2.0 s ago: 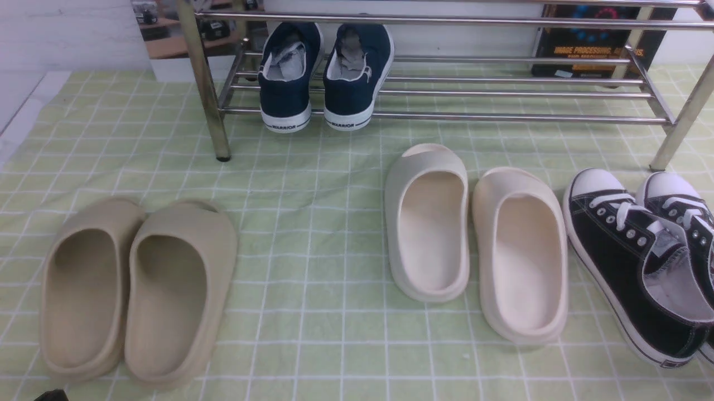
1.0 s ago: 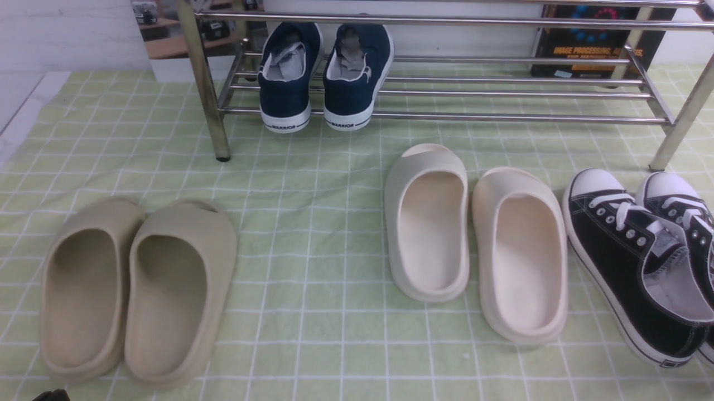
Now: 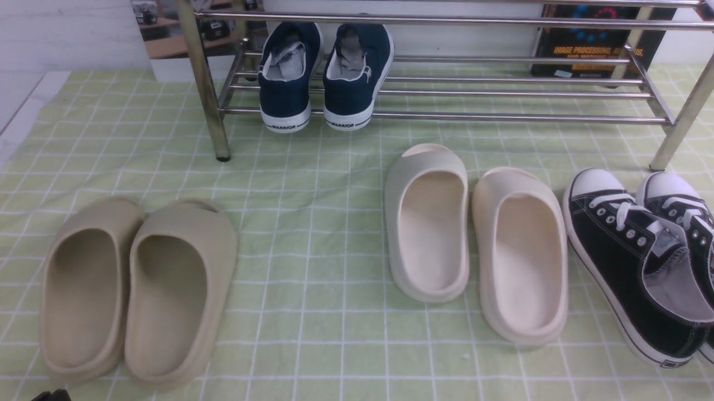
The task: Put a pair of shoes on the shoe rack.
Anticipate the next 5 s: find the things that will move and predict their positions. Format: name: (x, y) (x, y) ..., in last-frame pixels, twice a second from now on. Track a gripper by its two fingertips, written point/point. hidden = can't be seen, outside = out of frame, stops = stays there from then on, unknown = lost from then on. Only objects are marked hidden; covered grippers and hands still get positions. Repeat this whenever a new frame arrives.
black canvas sneaker: (637, 267) (637, 267) (637, 267) (650, 252) (635, 195) (577, 124) (539, 85) (527, 86) stops
robot's right gripper: outside outside (631, 304)/(673, 289) (635, 322)/(637, 322) (653, 221)/(655, 220) (567, 155)/(568, 154) (532, 112)/(533, 112) (525, 107)/(535, 102) (553, 52)/(588, 39) (671, 152)/(701, 143) outside

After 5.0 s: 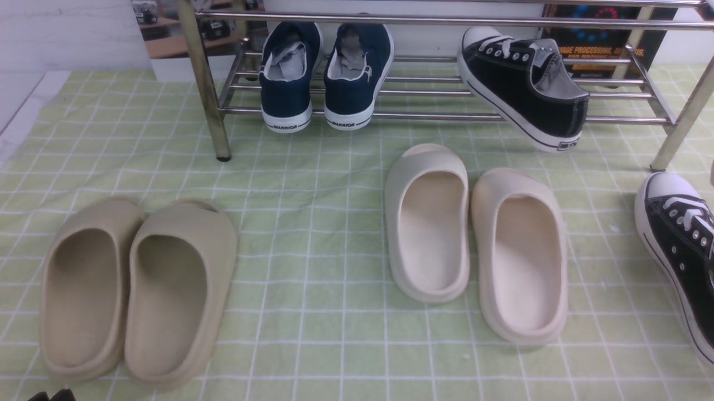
black canvas sneaker: (524, 88) (524, 88) (524, 88) (524, 88) (524, 87) (521, 83) (506, 85) stops
black canvas sneaker: (694, 262) (694, 262) (696, 206) (686, 165) (650, 108) (612, 88) (581, 88) (576, 82) (574, 82) (571, 85) (568, 88)
robot's right gripper: outside (694, 321)/outside outside (685, 201)/(687, 201) (640, 141)/(641, 141) (600, 113)/(601, 112) (566, 120)/(567, 119) (570, 108)/(572, 107) (562, 103)/(575, 94) (601, 75)/(625, 64) (608, 153)/(608, 153)

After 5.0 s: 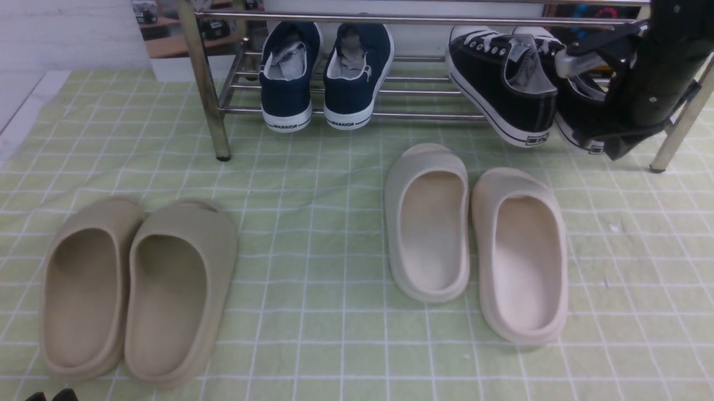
robot's right gripper: (608, 153)/(608, 153) (591, 129)/(591, 129) (630, 119)/(639, 115) outside outside outside outside outside outside stops

